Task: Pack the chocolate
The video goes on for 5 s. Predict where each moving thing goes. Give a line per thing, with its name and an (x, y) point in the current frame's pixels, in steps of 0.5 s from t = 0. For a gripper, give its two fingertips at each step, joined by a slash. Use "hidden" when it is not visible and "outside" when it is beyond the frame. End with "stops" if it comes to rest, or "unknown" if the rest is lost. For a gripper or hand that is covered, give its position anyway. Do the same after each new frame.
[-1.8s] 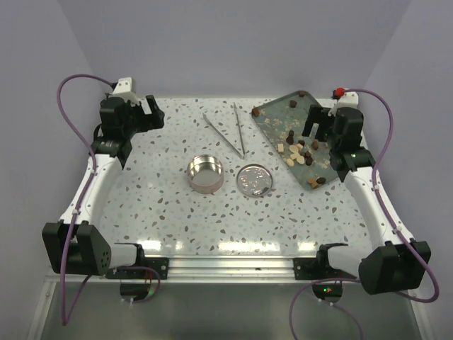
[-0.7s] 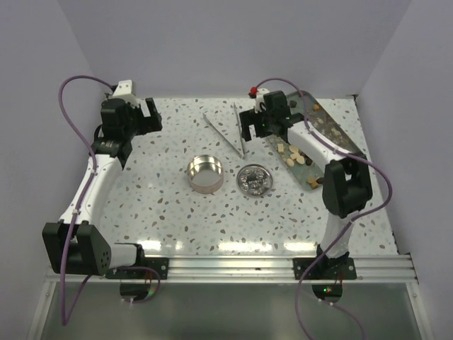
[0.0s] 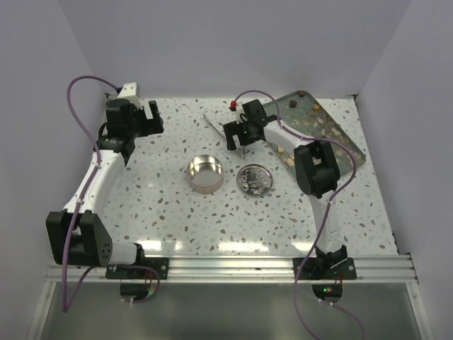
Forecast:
metal tongs: (229, 132) (229, 132) (228, 132) (236, 125) (245, 118) (277, 119) (301, 128) (301, 134) (298, 136) stops
robot's left gripper: (137, 123)/(162, 121) (138, 128)/(162, 125) (138, 133)/(162, 129) (138, 135)/(162, 132) (140, 135)/(164, 131) (145, 133)/(169, 130) (149, 133)/(172, 130) (151, 133)/(174, 131) stops
robot's right gripper: (229, 148)/(246, 141) (225, 146)/(242, 138) (226, 145)/(240, 139) (230, 144)/(242, 138) (236, 125)/(249, 120) (286, 122)/(301, 121) (296, 145)/(310, 144) (296, 146)/(311, 146) (292, 147)/(303, 147) (292, 143)/(299, 143) (293, 141)/(298, 141)

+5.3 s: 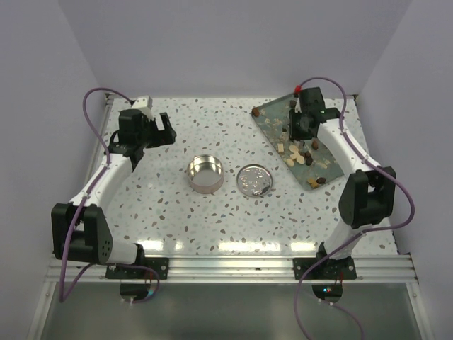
metal tongs: (295, 132) (244, 132) (226, 145) (223, 152) (235, 141) (280, 133) (288, 141) (289, 147) (290, 146) (290, 135) (264, 139)
dark square chocolate: hidden (231, 125) (211, 148) (209, 173) stops
white rectangular chocolate: (280, 148) (280, 148) hidden hidden (280, 148) (280, 148) (280, 148) (280, 148) (281, 148) hidden (252, 136)
robot's right gripper: (291, 138)/(296, 138) (243, 136)/(248, 135) (225, 157)/(230, 155) (224, 162)/(231, 158) (235, 151)/(242, 148) (279, 139)/(287, 137) (287, 151)/(295, 149) (287, 156)/(295, 155) (287, 156)/(294, 155) (288, 143)/(293, 142) (261, 145)/(266, 143)

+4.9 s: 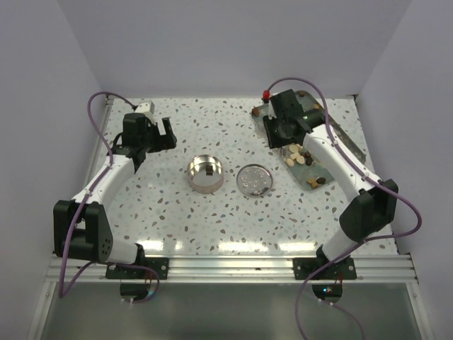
metal tongs: (272, 137) (233, 143) (222, 150) (250, 139) (289, 134) (301, 139) (300, 144) (301, 142) (278, 141) (240, 151) (240, 159)
white rectangular chocolate: (261, 135) (215, 142) (198, 168) stops
dark rounded chocolate: hidden hidden hidden hidden (292, 139) (292, 138) (292, 137) (294, 136) (269, 133) (220, 144) (205, 160)
robot's right gripper: (271, 144)/(277, 143) (235, 152)/(240, 150) (227, 160)/(234, 155) (236, 156)/(243, 153) (289, 141)/(297, 140) (298, 146)/(307, 145) (298, 151)/(307, 150) (299, 150)/(306, 149) (279, 147)/(285, 146) (241, 156)/(247, 153) (234, 169)/(241, 165)

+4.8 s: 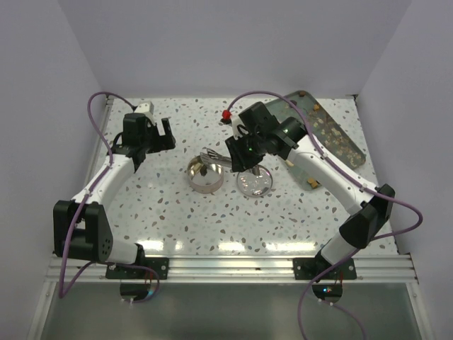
metal tongs: (229, 162) (263, 151) (296, 139) (324, 140) (325, 144) (324, 147) (301, 137) (236, 147) (232, 156) (267, 137) (302, 134)
dark rounded chocolate: (206, 158) (202, 165) (198, 172) (195, 176) stops
brown oblong chocolate: hidden hidden hidden (315, 144) (315, 144) (315, 144) (292, 132) (217, 142) (207, 168) (207, 177) (207, 181)
robot's right gripper: (234, 169)/(240, 165) (234, 166)/(240, 162) (273, 140)/(280, 138) (317, 147)/(325, 148) (321, 150)/(329, 151) (320, 153)/(326, 154) (300, 139)/(305, 139) (238, 151)/(243, 149) (229, 167)/(237, 161) (241, 156)/(248, 152) (302, 140)/(311, 140)

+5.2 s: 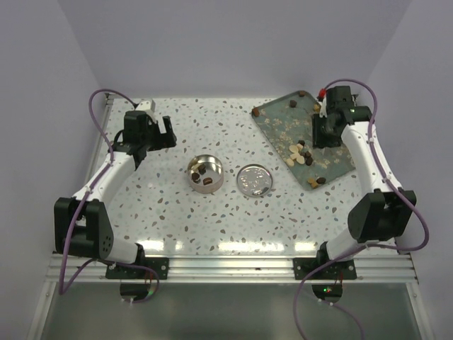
metal tongs: (319, 140) (317, 153) (316, 154) (316, 154) (318, 150) (321, 143) (316, 151) (315, 153) (315, 154) (314, 155) (299, 150)
small dark chocolate: (307, 154) (307, 154) (307, 154) (305, 153) (305, 152) (306, 152) (306, 152) (306, 152) (306, 152) (306, 152) (289, 146)
robot's right gripper: (314, 147)/(323, 147) (315, 161)/(324, 160) (314, 160)/(321, 160) (313, 161)/(321, 161) (314, 162)/(320, 162) (318, 140)/(323, 140) (313, 159)/(321, 159) (314, 161)/(323, 161) (313, 161)/(321, 161) (314, 164)/(320, 164) (316, 150)/(322, 150)

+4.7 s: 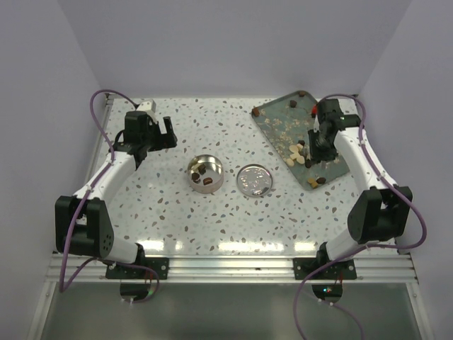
metal tongs: (315, 155) (285, 146) (252, 141) (232, 155) (240, 148) (277, 149) (314, 154) (312, 158) (311, 161) stops
small dark chocolate: (306, 152) (272, 141) (235, 136) (211, 155) (217, 169) (219, 174) stops
robot's right gripper: (314, 163)/(320, 163) (308, 147)/(314, 147) (250, 147)/(255, 145) (233, 164)/(238, 160) (234, 162)/(240, 158) (303, 145)/(311, 145) (311, 162)/(320, 162) (308, 165)/(318, 165) stops

